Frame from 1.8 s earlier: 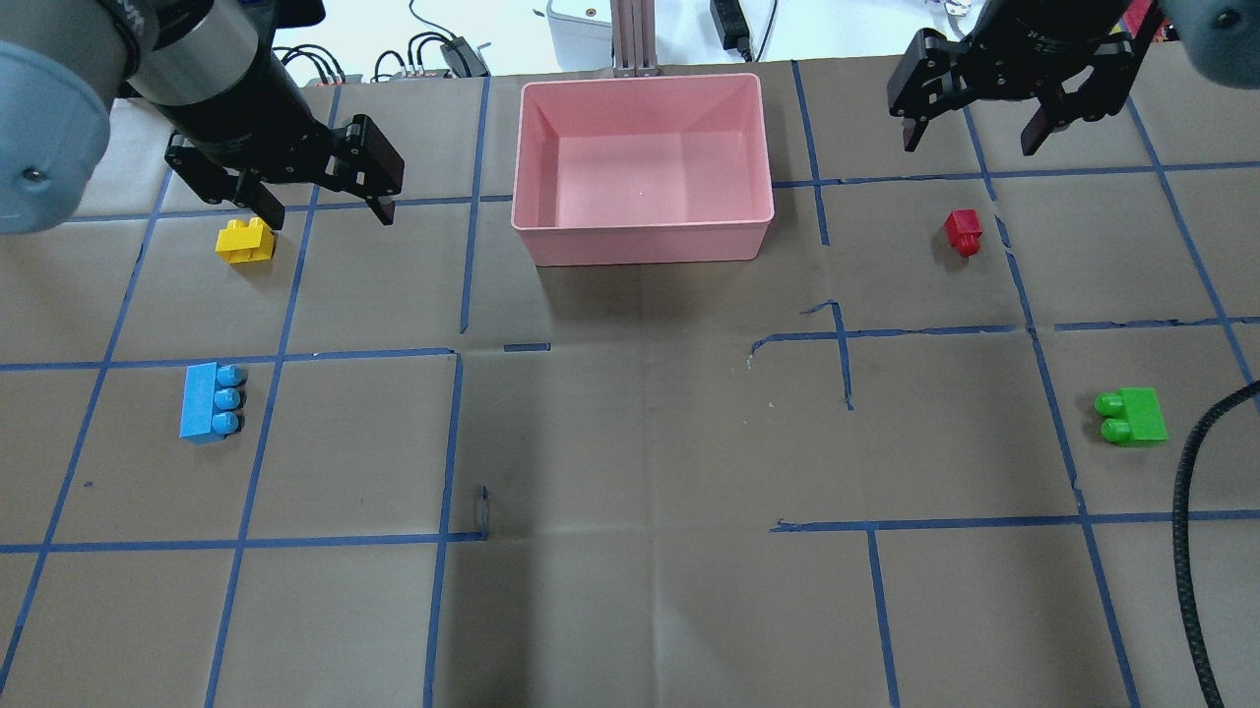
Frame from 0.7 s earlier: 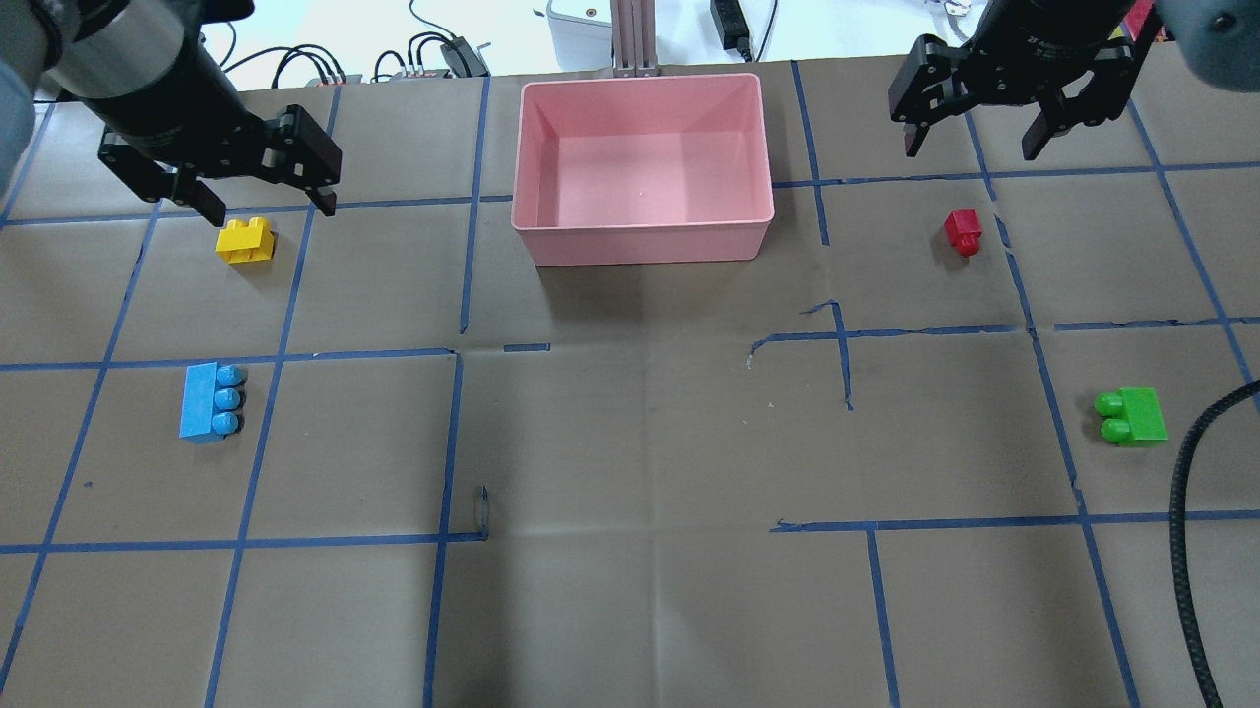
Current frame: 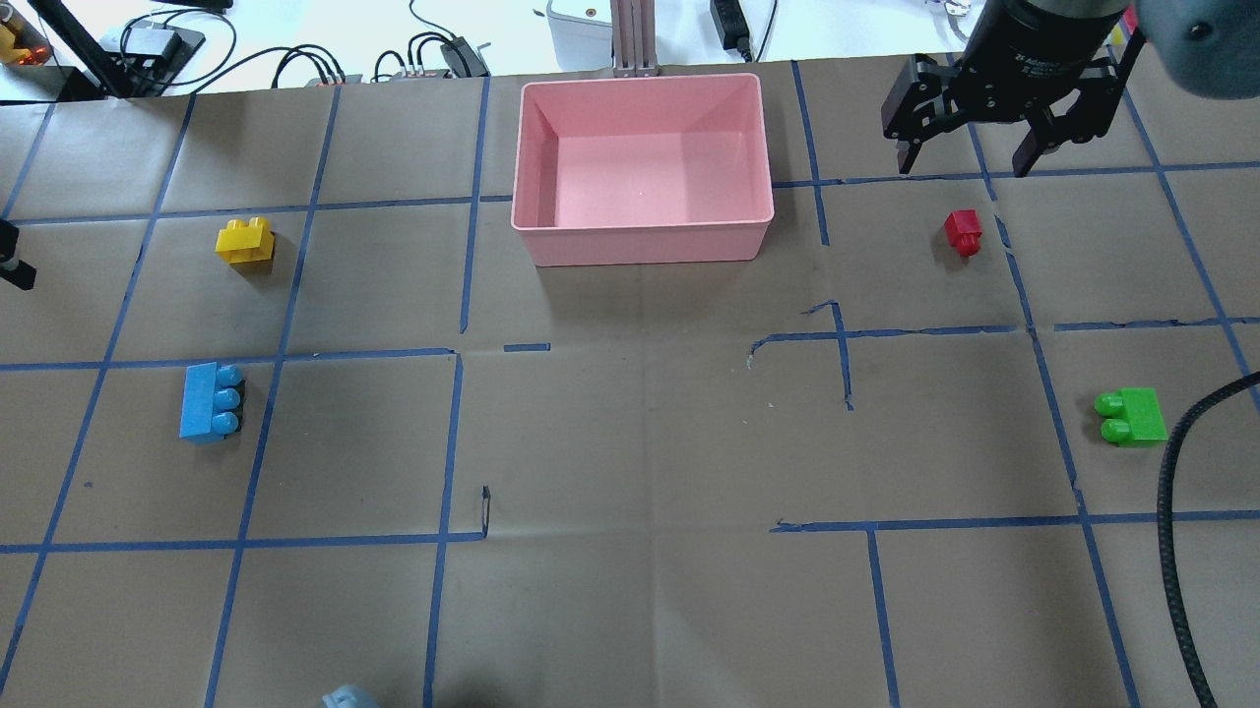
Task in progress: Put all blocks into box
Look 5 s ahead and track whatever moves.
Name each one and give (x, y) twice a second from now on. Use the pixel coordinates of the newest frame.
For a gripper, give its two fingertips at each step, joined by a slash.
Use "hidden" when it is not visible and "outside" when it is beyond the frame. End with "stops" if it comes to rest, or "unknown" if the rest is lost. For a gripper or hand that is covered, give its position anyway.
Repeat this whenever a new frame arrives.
blue block: (211, 401) (211, 401) (211, 401) (211, 401) (211, 401) (211, 401) (211, 401) (200, 401) (186, 395) (187, 346) (229, 241)
green block: (1130, 415) (1130, 415) (1130, 415) (1130, 415) (1130, 415) (1130, 415) (1130, 415) (1130, 415) (1133, 415) (1149, 392) (1182, 323)
robot's left gripper: outside/(42, 285) outside/(59, 310) (93, 342)/(169, 330) (149, 370)/(218, 361) (169, 378)/(236, 369) (180, 389)/(246, 380) (189, 394)/(245, 386) (211, 398)/(234, 395) (214, 394)/(226, 392) (170, 351)/(182, 350) (127, 265)/(140, 263)
robot's right gripper: (907, 168)/(1011, 172) (997, 170)/(1100, 170) (1121, 230)/(1217, 230) (1134, 312)/(1220, 311) (1122, 360)/(1204, 361) (1111, 390)/(1188, 391) (1099, 402)/(1173, 403) (1095, 413)/(1166, 414) (1097, 423)/(1161, 424) (1116, 414)/(1166, 414) (1193, 351)/(1252, 348)

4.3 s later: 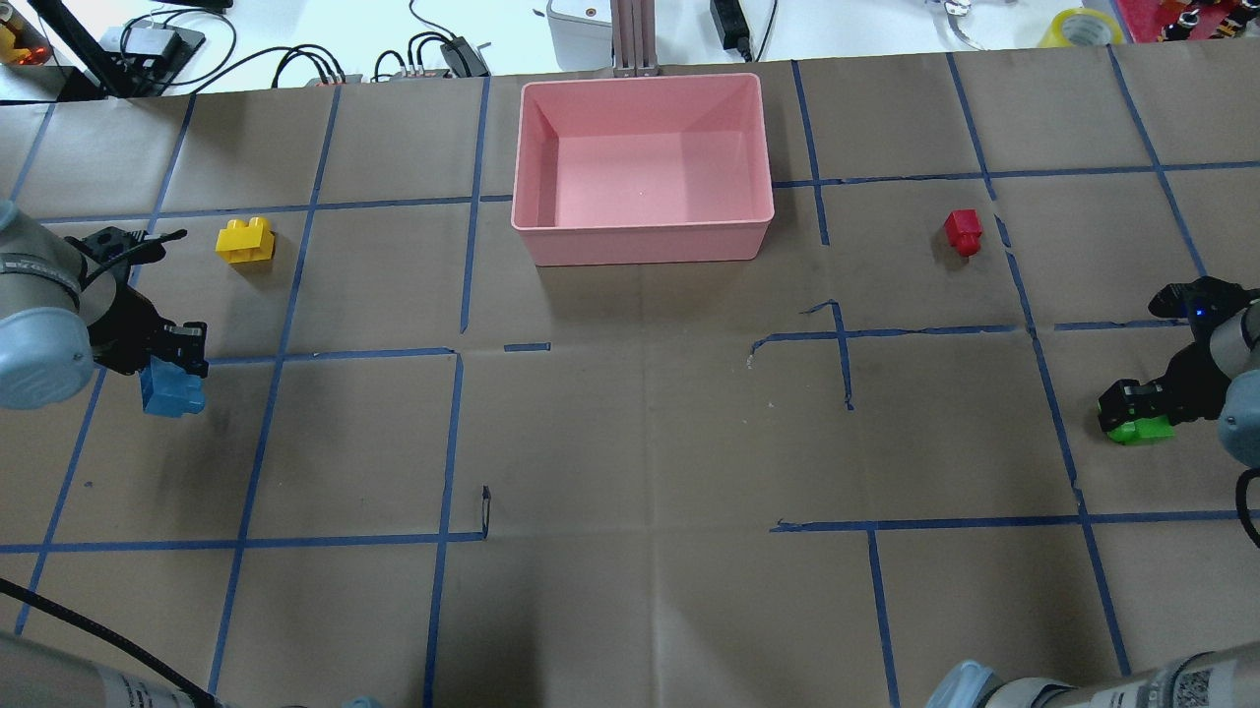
blue block: (173, 382) (215, 276) (257, 171) (358, 79) (468, 112) (545, 140) (557, 159) stops
green block: (1138, 415) (1171, 346) (1204, 278) (1201, 201) (1067, 171) (947, 142) (853, 112) (787, 101) (699, 77) (672, 114) (685, 187)
robot's left gripper: (195, 375)/(207, 373) (124, 295)/(136, 293) (194, 182)/(206, 179) (375, 85)/(387, 82) (533, 102)/(545, 99) (540, 139)/(552, 137) (542, 132)/(576, 125) (514, 109)/(581, 94) (387, 60)/(458, 44) (235, 69)/(308, 60) (147, 113)/(214, 114)
robot's right gripper: (1106, 422)/(1159, 423) (1166, 372)/(1222, 371) (1227, 301)/outside (1162, 216)/(1222, 203) (1037, 175)/(1090, 164) (904, 151)/(952, 146) (806, 114)/(853, 110) (758, 110)/(804, 107) (659, 75)/(705, 71) (617, 65)/(668, 57) (634, 54)/(702, 41)

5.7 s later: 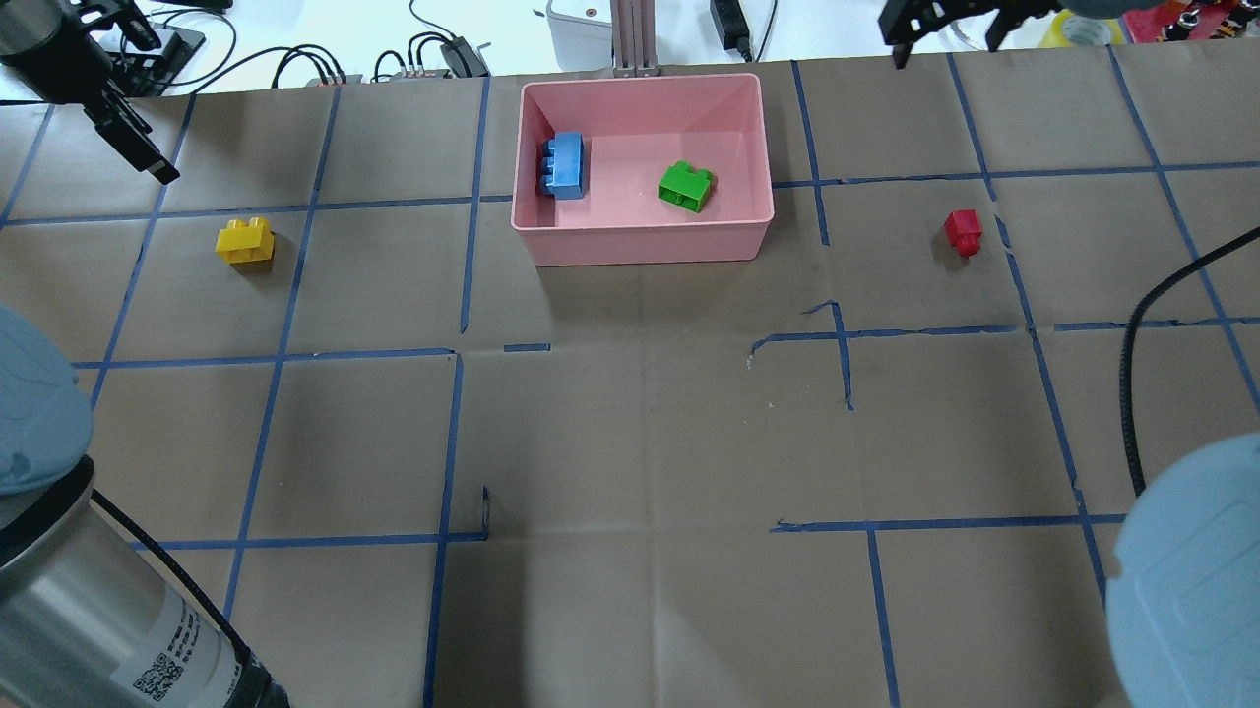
red block: (963, 232) (963, 232) (963, 232) (963, 232) (965, 234) (967, 235) (975, 239) (994, 247) (964, 235) (832, 171) (732, 119)
yellow block: (244, 240) (244, 240) (244, 240) (244, 240) (246, 240) (247, 240) (246, 238) (240, 232) (220, 207) (182, 151) (199, 120)
robot's left gripper: (147, 142)/(172, 184) (164, 155)/(159, 209) (203, 188)/(200, 242) (226, 211)/(225, 264) (235, 219)/(235, 272) (244, 224)/(243, 276) (248, 226)/(247, 276) (248, 233)/(248, 268) (225, 204)/(226, 240) (168, 139)/(176, 178) (178, 111)/(202, 142)
robot's right gripper: (903, 64)/(989, 50) (986, 144)/(1069, 139) (975, 203)/(1049, 204) (952, 214)/(1020, 216) (939, 215)/(1005, 216) (943, 230)/(993, 231) (952, 244)/(976, 245) (971, 237)/(998, 238) (952, 251)/(981, 256) (802, 164)/(828, 167) (690, 93)/(714, 90)

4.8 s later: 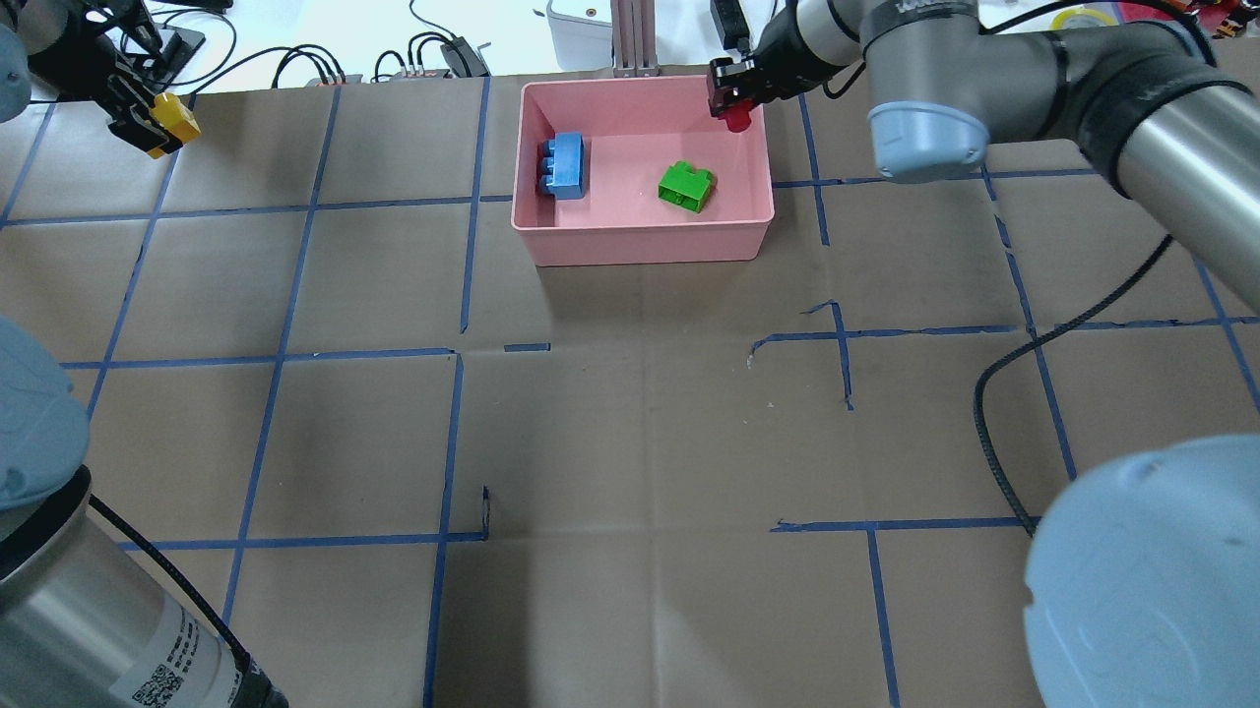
red block: (736, 112) (724, 132) stops
yellow block: (169, 124) (258, 113) (360, 109) (488, 119) (577, 133) (589, 155) (610, 199) stops
robot's left gripper: (161, 117)/(179, 152) (229, 107)/(265, 125) (356, 118)/(401, 115) (498, 137)/(543, 121) (561, 152)/(603, 135) (568, 171)/(609, 155) (526, 140)/(594, 121) (427, 151)/(508, 140) (325, 233)/(417, 225) (308, 247)/(404, 242) (304, 240)/(401, 235)
robot's right gripper: (714, 108)/(740, 106) (668, 78)/(699, 73) (654, 71)/(720, 60) (728, 78)/(798, 64) (827, 141)/(912, 120) (857, 269)/(955, 257) (863, 308)/(962, 296) (864, 281)/(965, 270) stops

